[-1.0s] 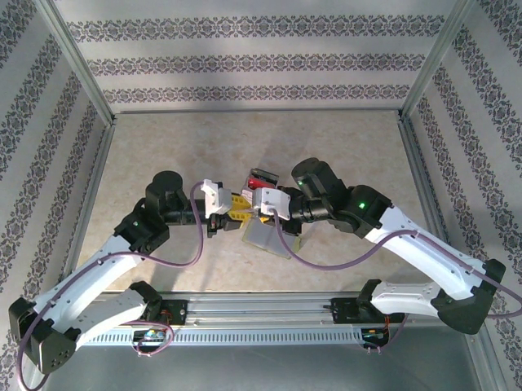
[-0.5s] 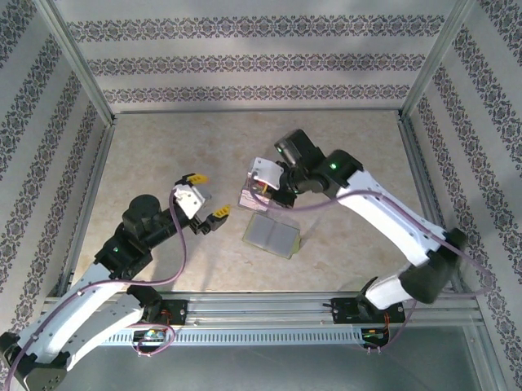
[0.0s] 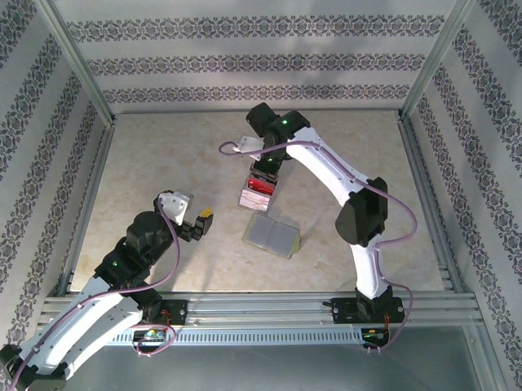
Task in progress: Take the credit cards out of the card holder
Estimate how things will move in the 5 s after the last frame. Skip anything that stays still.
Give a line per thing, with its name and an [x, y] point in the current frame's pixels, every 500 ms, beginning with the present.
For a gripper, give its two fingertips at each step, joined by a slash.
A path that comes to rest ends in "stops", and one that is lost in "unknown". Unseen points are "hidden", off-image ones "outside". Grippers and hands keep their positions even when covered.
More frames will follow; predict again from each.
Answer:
robot's left gripper: [183, 194]/[210, 209] [183, 197]/[210, 210] [183, 197]/[211, 211] [183, 197]/[211, 211] [184, 197]/[212, 211] [186, 200]/[215, 213] [182, 202]/[211, 209] [191, 211]/[214, 210] [217, 219]/[231, 215] [232, 226]/[242, 220] [245, 227]/[254, 223]
robot's right gripper: [264, 171]/[264, 170] [264, 172]/[265, 172] [266, 171]/[266, 171] [266, 172]/[266, 172] [265, 172]/[266, 168] [265, 163]/[267, 157] [290, 163]/[300, 154] [317, 202]/[336, 202] [312, 227]/[331, 236] [309, 230]/[326, 241] [308, 230]/[326, 242]

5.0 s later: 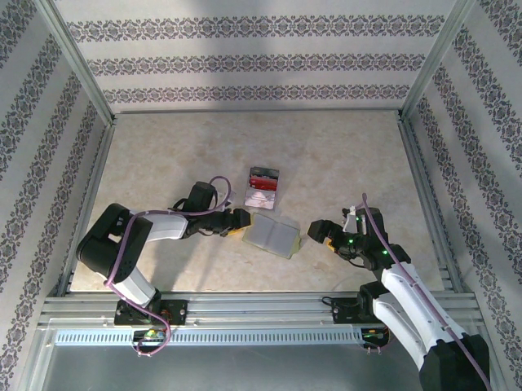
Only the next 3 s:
robot's left gripper: [245, 227]/[254, 223] [230, 217]/[244, 215] [180, 194]/[207, 195] [146, 194]/[176, 193] [139, 196]/[169, 193] [145, 190]/[174, 190] [155, 182]/[183, 184]
robot's right gripper: [308, 230]/[326, 242] [314, 220]/[332, 232] [338, 192]/[363, 200] [342, 184]/[369, 188] [338, 181]/[365, 180] [337, 176]/[364, 175] [338, 176]/[365, 175]

